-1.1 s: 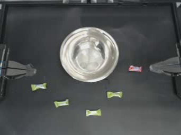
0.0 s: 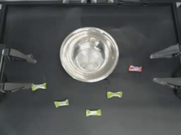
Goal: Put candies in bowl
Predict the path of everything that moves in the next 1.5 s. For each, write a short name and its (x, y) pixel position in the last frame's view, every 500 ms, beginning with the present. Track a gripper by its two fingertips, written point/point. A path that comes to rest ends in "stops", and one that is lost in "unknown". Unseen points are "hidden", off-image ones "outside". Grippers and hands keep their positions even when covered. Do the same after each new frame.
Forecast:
left gripper: (36, 62)/(33, 85) (39, 64)/(39, 83) (38, 68)/(38, 88) (39, 74)/(38, 92)
right gripper: (150, 57)/(154, 80) (150, 57)/(153, 80) (146, 59)/(149, 81) (145, 59)/(148, 81)

